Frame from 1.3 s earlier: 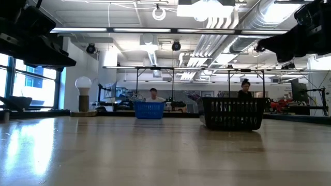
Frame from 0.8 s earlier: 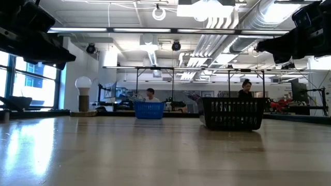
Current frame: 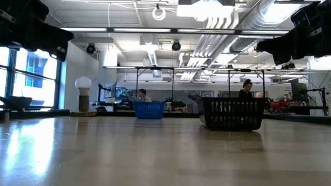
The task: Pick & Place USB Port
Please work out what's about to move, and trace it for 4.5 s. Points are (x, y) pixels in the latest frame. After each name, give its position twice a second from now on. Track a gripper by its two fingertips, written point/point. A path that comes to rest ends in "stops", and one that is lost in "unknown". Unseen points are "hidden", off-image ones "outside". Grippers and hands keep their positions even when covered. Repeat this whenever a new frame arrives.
robot's left gripper: (71, 40)/(71, 40) (78, 39)/(78, 39) stops

